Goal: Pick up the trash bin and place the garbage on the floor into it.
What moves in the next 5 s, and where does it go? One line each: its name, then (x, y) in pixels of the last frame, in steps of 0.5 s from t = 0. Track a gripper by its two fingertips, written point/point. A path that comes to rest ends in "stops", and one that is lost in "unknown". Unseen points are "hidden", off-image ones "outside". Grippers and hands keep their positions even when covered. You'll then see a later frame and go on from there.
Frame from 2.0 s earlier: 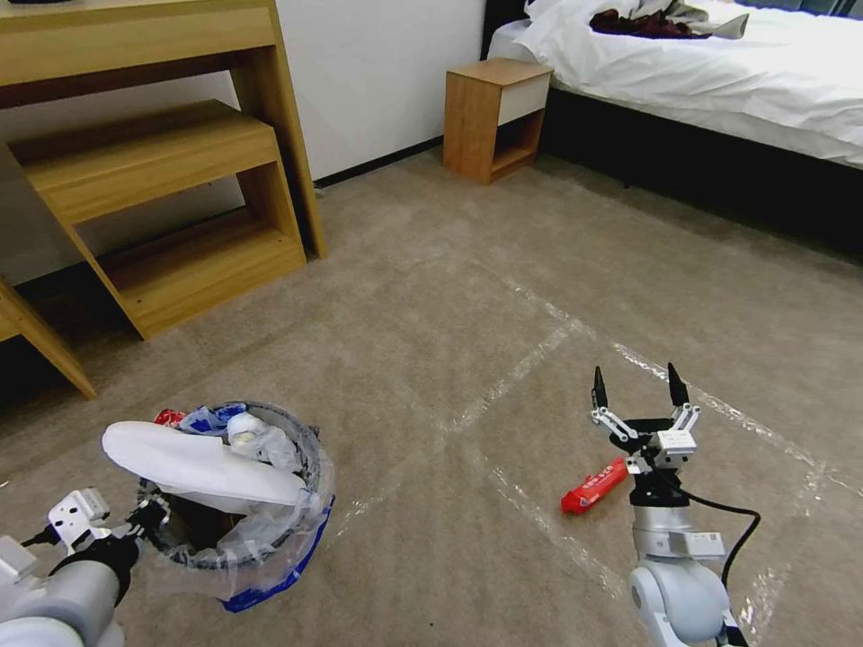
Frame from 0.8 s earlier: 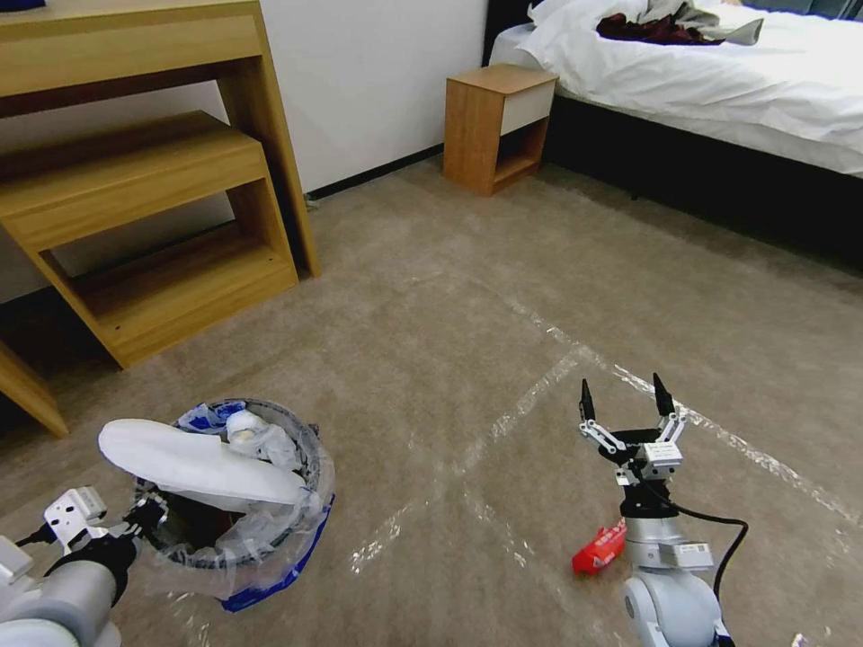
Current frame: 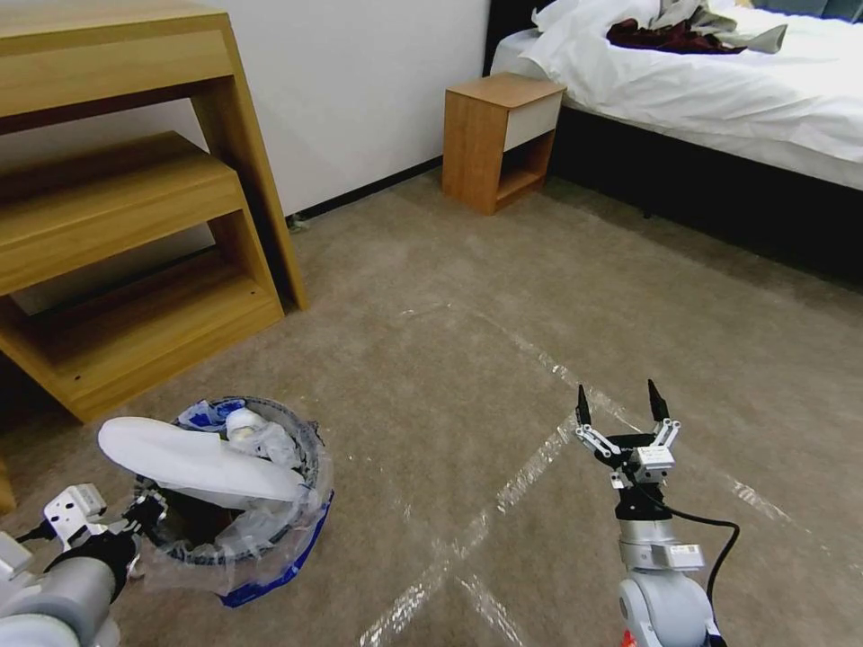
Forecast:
trash bin with plastic liner: (235, 496) (237, 500) (241, 503) (247, 507) (248, 511) (249, 513) (251, 517) (253, 522) stops
white slipper: (200, 461) (204, 464) (210, 465) (217, 469) (220, 473) (222, 475) (224, 479) (227, 483) stops
robot's left gripper: (164, 485)/(164, 485) (166, 488)/(167, 487) (172, 487)/(172, 487) (178, 491)/(178, 490) (180, 496)/(180, 496) (182, 497)/(182, 497) (184, 498)/(184, 498) (185, 504)/(185, 504) stops
robot's right gripper: (650, 384)/(581, 389) (734, 438)/(664, 424) (773, 574)/(700, 536) (759, 615)/(684, 581) (695, 610)/(628, 580) (712, 614)/(643, 585) (713, 625)/(645, 596) (714, 628)/(646, 599) (696, 642)/(632, 606) (687, 640)/(627, 605) (673, 641)/(616, 608)

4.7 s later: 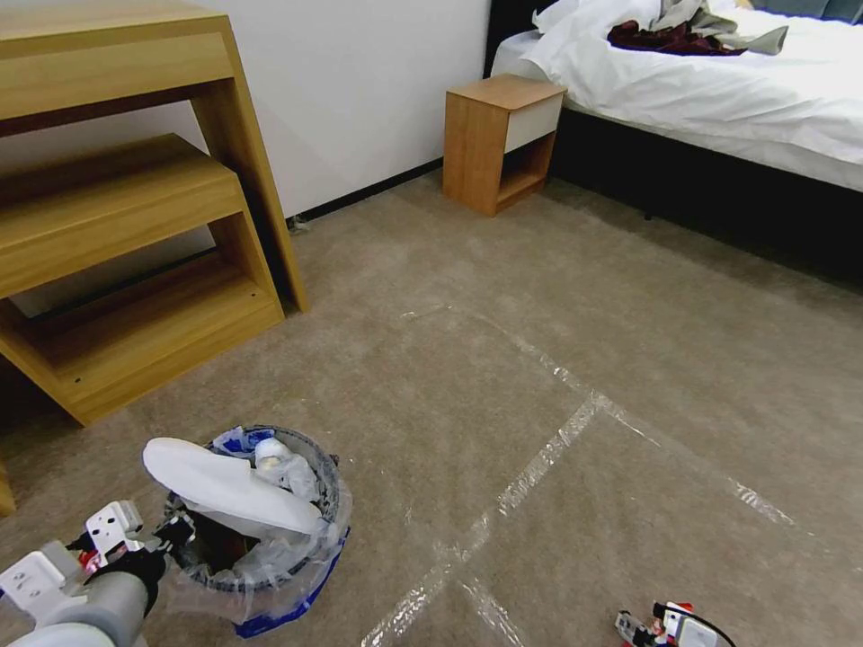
red plastic wrapper: (659, 632) (653, 628) (647, 624) (639, 618) (629, 605) (623, 556) (601, 371) (502, 356) (369, 392) (261, 410) (223, 424)
robot's right gripper: (683, 645)/(624, 612) (667, 636)/(611, 605) (663, 631)/(608, 600) (647, 606)/(610, 586) (633, 598)/(627, 594) (623, 543)/(623, 543) (621, 318)/(621, 318) (496, 311)/(496, 311) (386, 350)/(386, 350) (245, 369)/(244, 369) (183, 392)/(183, 393)

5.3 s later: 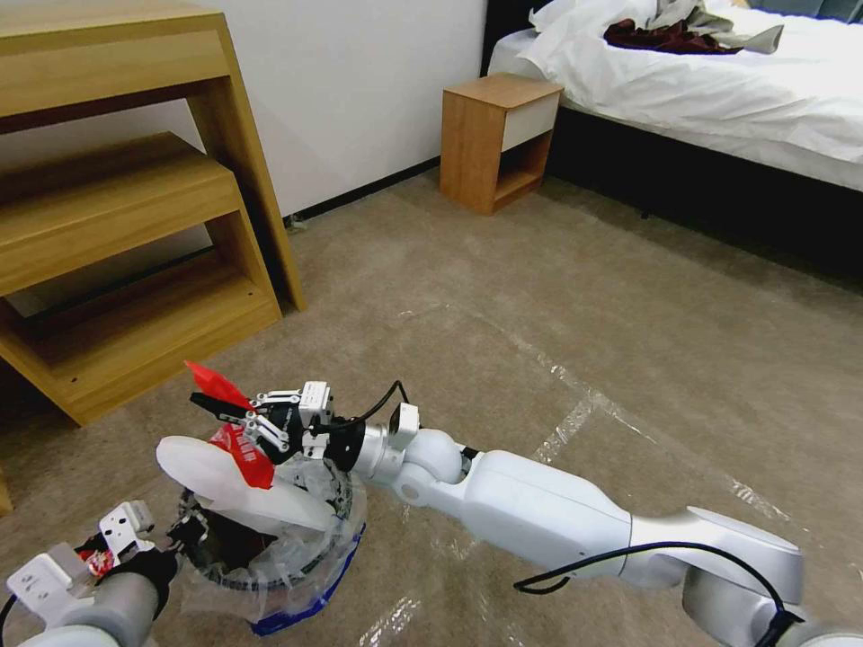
red plastic wrapper: (235, 426) (262, 434) (267, 465) (270, 407) (277, 444) (282, 469) (279, 464) (289, 466) (296, 461) (307, 453) (311, 449)
white slipper: (245, 485) (251, 487) (244, 493) (245, 487) (257, 477) (263, 474) (260, 473) (254, 474) (251, 475) (247, 476) (244, 475)
robot's right gripper: (204, 398)/(204, 399) (233, 402)/(233, 402) (239, 433)/(239, 433) (238, 378)/(237, 378) (251, 432)/(251, 433) (256, 449)/(256, 450) (255, 441)/(250, 456) (255, 420)/(238, 475) (262, 395)/(238, 465) (294, 270)/(262, 340) (432, 210)/(387, 246)

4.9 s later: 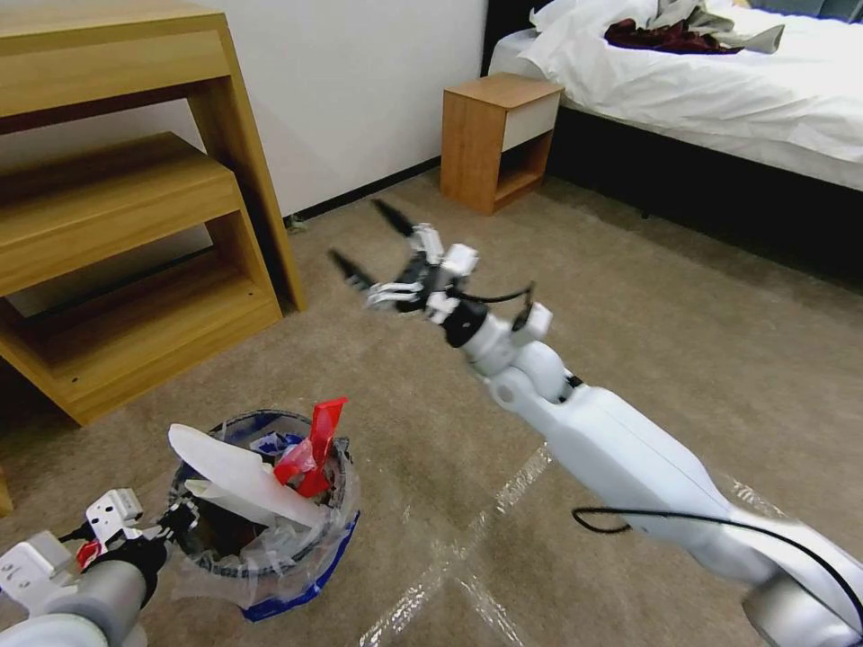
red plastic wrapper: (311, 450) (309, 446) (309, 448) (313, 449) (317, 446) (317, 446) (318, 446) (321, 453) (331, 477) (332, 488) (331, 493)
robot's right gripper: (394, 203)/(349, 248) (542, 253)/(493, 266) (619, 322)/(562, 325) (664, 377)/(598, 377) (702, 396)/(626, 398) (685, 398)/(610, 402) (683, 400)/(608, 406) (677, 401)/(602, 407) (670, 401)/(597, 409) (655, 398)/(584, 407) (663, 396)/(592, 404)

